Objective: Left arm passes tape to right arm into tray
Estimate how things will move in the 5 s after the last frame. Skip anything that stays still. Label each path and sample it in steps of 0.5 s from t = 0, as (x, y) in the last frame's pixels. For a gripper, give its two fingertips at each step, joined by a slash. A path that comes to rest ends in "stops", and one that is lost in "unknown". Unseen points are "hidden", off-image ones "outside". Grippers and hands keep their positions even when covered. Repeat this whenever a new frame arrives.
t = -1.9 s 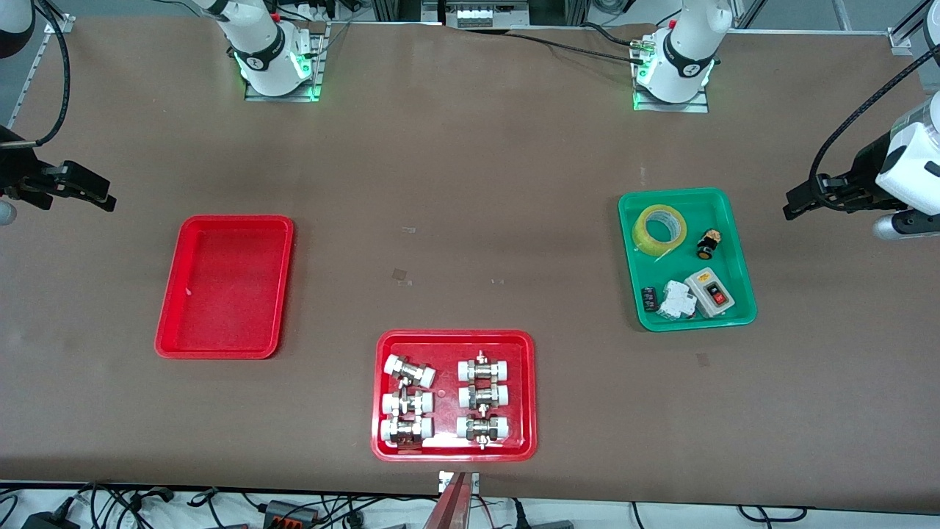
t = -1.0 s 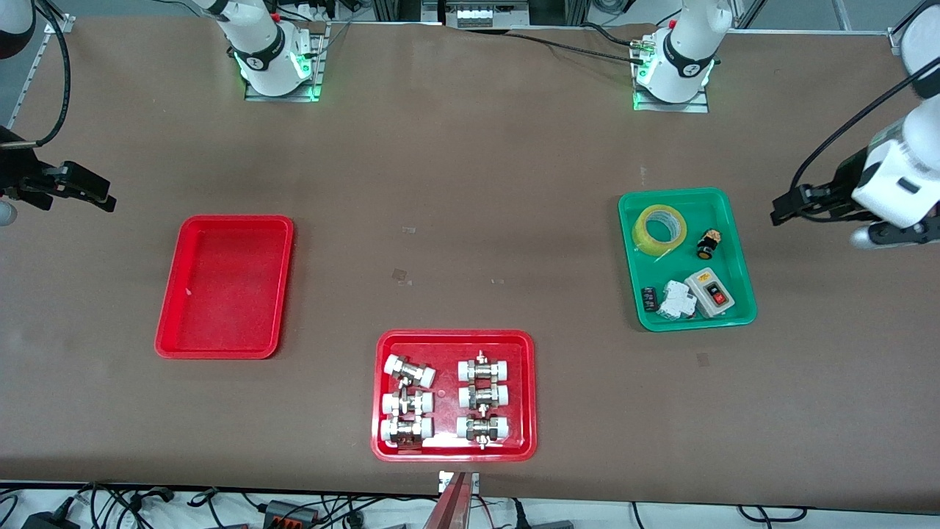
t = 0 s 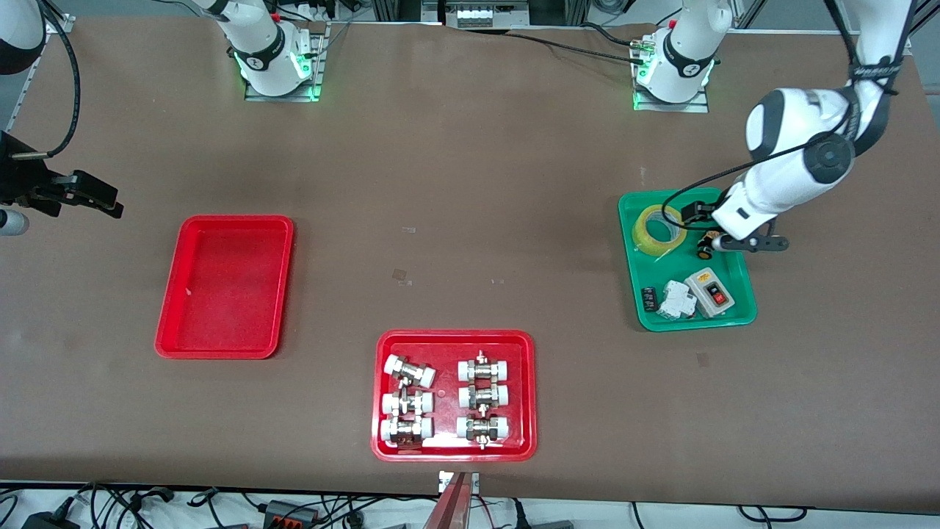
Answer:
yellow tape roll: (660, 229) (660, 229) (660, 229) (657, 230) (654, 227) (627, 221) (574, 245) (507, 249) (445, 261) (434, 269) (438, 274)
robot's left gripper: (684, 222)/(724, 223) (661, 228)/(698, 230) (659, 229)/(692, 231) (668, 231)/(680, 231) (669, 228)/(678, 229) (655, 221)/(665, 223) (594, 253)/(604, 256) (535, 256)/(544, 257) (456, 259)/(465, 258) (455, 267)/(464, 266) (458, 268)/(467, 266)
robot's right gripper: (60, 211)/(117, 213) (61, 211)/(118, 213) (63, 211)/(120, 213) (64, 211)/(121, 212) (64, 211)/(121, 212) (64, 211)/(121, 212) (64, 211)/(121, 212) (65, 210)/(122, 211) (162, 223)/(209, 217) (283, 258)/(320, 249) (349, 285)/(372, 277)

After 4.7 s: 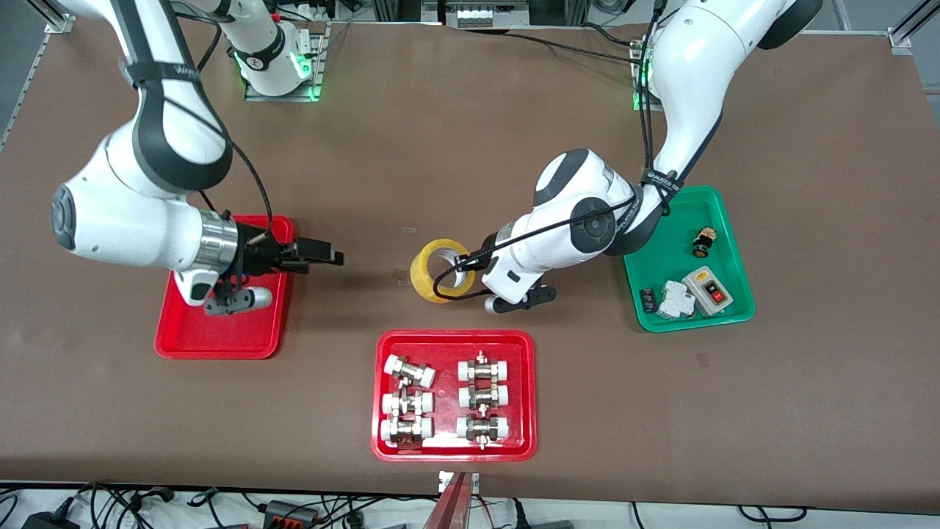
yellow tape roll: (442, 270) (436, 275) (431, 280) (433, 283) (432, 285) (430, 287) (430, 288) (430, 288) (429, 291) (379, 299) (298, 308)
robot's left gripper: (459, 268)/(468, 266) (458, 268)/(467, 266) (449, 277)/(458, 276) (451, 282)/(460, 281) (447, 284)/(456, 283) (447, 285)/(456, 284) (447, 285)/(456, 284) (447, 286)/(456, 285) (454, 299)/(480, 301) (558, 311)/(604, 311) (704, 311)/(753, 307)
robot's right gripper: (307, 268)/(340, 260) (362, 292)/(383, 286) (388, 295)/(408, 291) (393, 295)/(413, 286) (400, 292)/(421, 283) (401, 291)/(421, 282) (405, 286)/(421, 278) (408, 285)/(419, 279) (410, 286)/(421, 280) (404, 289)/(415, 283) (284, 299)/(290, 299)

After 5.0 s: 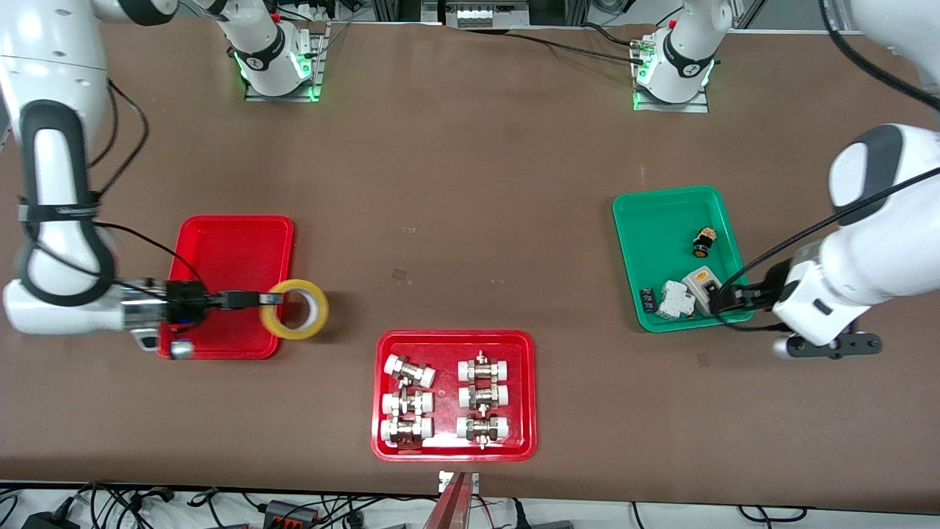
yellow tape roll: (294, 309) (260, 292) (240, 283) (238, 287) (229, 290) (221, 292) stops
robot's left gripper: (709, 309)/(759, 306) (757, 268)/(809, 277) (727, 220)/(780, 229) (743, 209)/(798, 218) (794, 217)/(854, 220) (784, 198)/(842, 201) stops
robot's right gripper: (279, 298)/(285, 298) (222, 273)/(227, 272) (225, 275)/(229, 272) (221, 279)/(225, 276) (212, 281)/(219, 275) (198, 294)/(221, 282) (136, 296)/(175, 281) (78, 253)/(131, 251) (22, 248)/(84, 246) (36, 248)/(97, 247) (50, 203)/(109, 203)

